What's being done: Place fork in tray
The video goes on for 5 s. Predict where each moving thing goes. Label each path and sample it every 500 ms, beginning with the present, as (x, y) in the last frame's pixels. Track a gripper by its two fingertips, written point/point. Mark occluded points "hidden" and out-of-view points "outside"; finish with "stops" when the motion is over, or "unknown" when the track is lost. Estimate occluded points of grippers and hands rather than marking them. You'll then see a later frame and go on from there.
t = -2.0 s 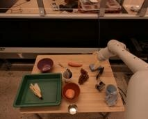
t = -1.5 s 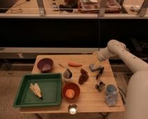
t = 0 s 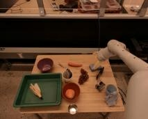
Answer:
robot's right gripper: (92, 68)/(92, 55) (92, 68)/(92, 55) (92, 67)/(92, 55) (92, 64)/(85, 52) (92, 64)/(83, 52) (99, 65)/(86, 57) (103, 65)/(89, 59) (97, 62)/(82, 59) (83, 57)/(69, 61) (79, 56)/(66, 61) (72, 54)/(60, 61)

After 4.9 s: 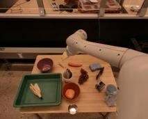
metal fork: (63, 67) (63, 67) (63, 67) (63, 67) (63, 67) (63, 67) (63, 67) (61, 68) (61, 68) (63, 65) (66, 60)
robot's right gripper: (75, 54)/(62, 61) (61, 56)/(50, 64) (60, 60)/(50, 67) (68, 59)/(57, 65) (65, 61)/(54, 67) (61, 65)/(52, 72) (60, 68)/(55, 71) (58, 69)/(57, 69) (58, 69)/(57, 69) (61, 66)/(60, 66) (65, 58)/(65, 59)

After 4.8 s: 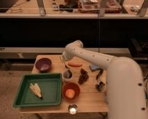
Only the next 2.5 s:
metal fork: (64, 63) (69, 56) (67, 57) (53, 67) (47, 74) (47, 80)
robot's right gripper: (63, 61)/(63, 62) (69, 54)/(69, 54) (69, 54)/(69, 54) (54, 67)/(53, 68) (44, 78)/(44, 79) (47, 77)/(42, 83)

